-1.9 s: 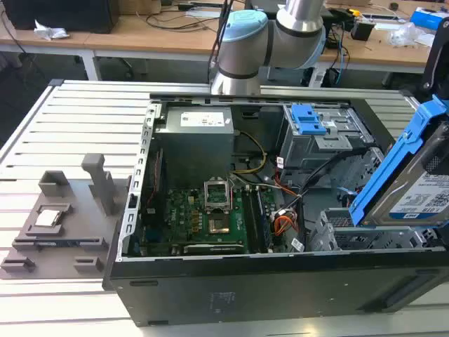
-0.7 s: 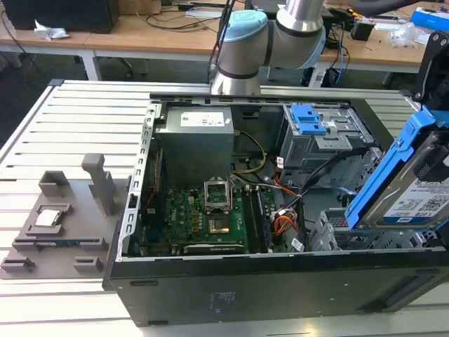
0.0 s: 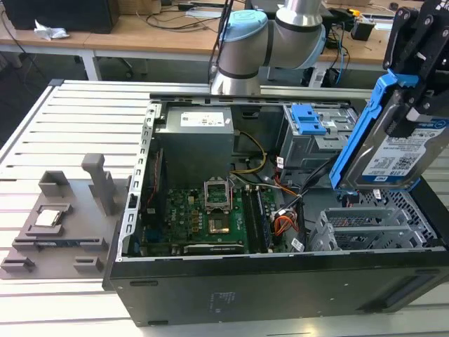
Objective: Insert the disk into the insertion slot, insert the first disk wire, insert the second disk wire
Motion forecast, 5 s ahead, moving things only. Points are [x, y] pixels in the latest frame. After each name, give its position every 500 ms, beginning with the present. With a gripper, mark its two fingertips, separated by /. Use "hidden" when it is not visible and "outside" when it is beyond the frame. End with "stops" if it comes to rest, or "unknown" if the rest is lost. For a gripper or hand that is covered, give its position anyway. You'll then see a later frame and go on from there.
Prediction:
hard disk in blue caddy: [401, 136] [399, 138] [398, 140] [398, 141] [397, 142] [397, 143] [397, 145] [398, 152] [398, 159] [398, 166] [401, 175]
gripper: [389, 119]/[401, 134] [383, 117]/[394, 131] [379, 123]/[390, 138] [377, 128]/[387, 142] [376, 130]/[386, 145] [377, 130]/[387, 145] [381, 126]/[392, 141] [387, 137]/[398, 153] [384, 142]/[395, 159] [385, 146]/[397, 163] [387, 153]/[400, 170]

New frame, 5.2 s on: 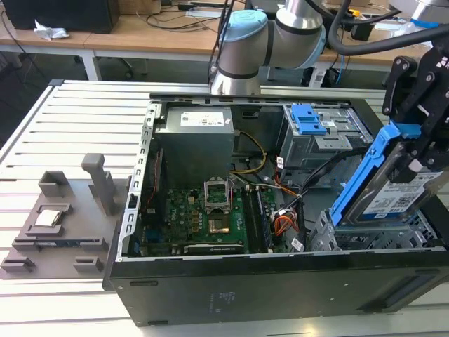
hard disk in blue caddy: [401, 178] [400, 178] [398, 179] [397, 180] [393, 184] [387, 190] [382, 195] [371, 210] [351, 237] stops
gripper: [388, 157]/[401, 174] [387, 157]/[400, 174] [385, 156]/[397, 173] [384, 158]/[395, 175] [381, 162]/[392, 179] [377, 168]/[388, 185] [372, 176]/[382, 193] [369, 180]/[379, 197] [369, 180]/[379, 197] [368, 178]/[381, 199] [371, 184]/[376, 193]

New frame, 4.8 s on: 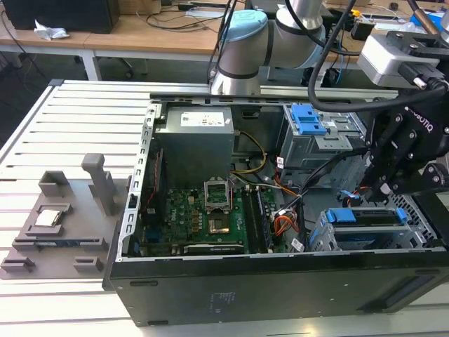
gripper: [369, 180]/[379, 197] [374, 188]/[374, 189] [374, 188]/[374, 189] [378, 188]/[378, 188] [390, 186]/[390, 186] [386, 193]/[386, 194] [387, 197]/[387, 198] [390, 199]/[390, 199] [390, 199]/[390, 199] [390, 199]/[390, 199] [388, 195]/[393, 203]

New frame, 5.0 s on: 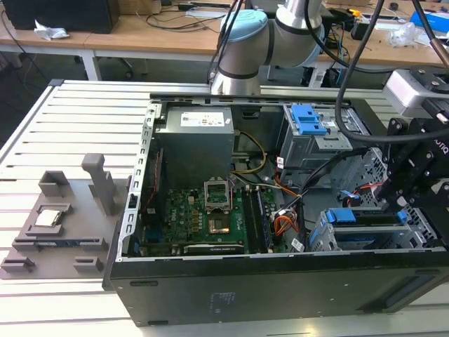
gripper: [388, 195]/[393, 203] [385, 190]/[395, 206] [381, 180]/[390, 194] [378, 174]/[388, 188] [378, 174]/[389, 188] [378, 175]/[390, 188] [390, 174]/[402, 188] [401, 174]/[414, 187] [404, 174]/[417, 187] [400, 174]/[413, 188] [398, 175]/[411, 189]

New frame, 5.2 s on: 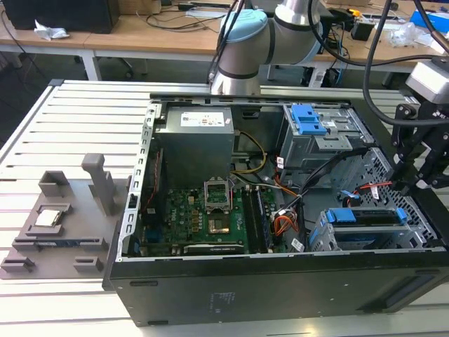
red and black power cable: [373, 187] [373, 187] [374, 186] [375, 185] [369, 184] [363, 183] [358, 183] [355, 183] [356, 183] [357, 185] [358, 187]
gripper: [398, 175]/[411, 189] [401, 179]/[407, 185] [402, 180]/[406, 184] [405, 177]/[408, 180] [397, 177]/[400, 180] [388, 177]/[391, 180] [380, 178]/[383, 181] [378, 177]/[381, 181] [378, 177]/[380, 180] [377, 177]/[380, 180] [380, 185]/[383, 189]

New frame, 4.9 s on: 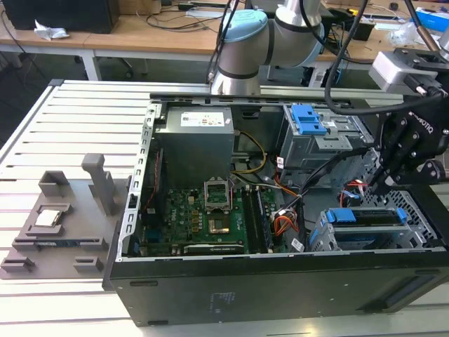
red and black power cable: [358, 187] [359, 190] [360, 193] [362, 197] [363, 198] [364, 199] stops
gripper: [380, 184]/[382, 187] [380, 191]/[382, 195] [379, 197]/[381, 201] [381, 200]/[383, 204] [383, 201]/[385, 204] [382, 203]/[384, 207] [381, 204]/[383, 208] [383, 199]/[387, 206] [389, 190]/[394, 198] [392, 185]/[396, 192] [395, 184]/[395, 185]

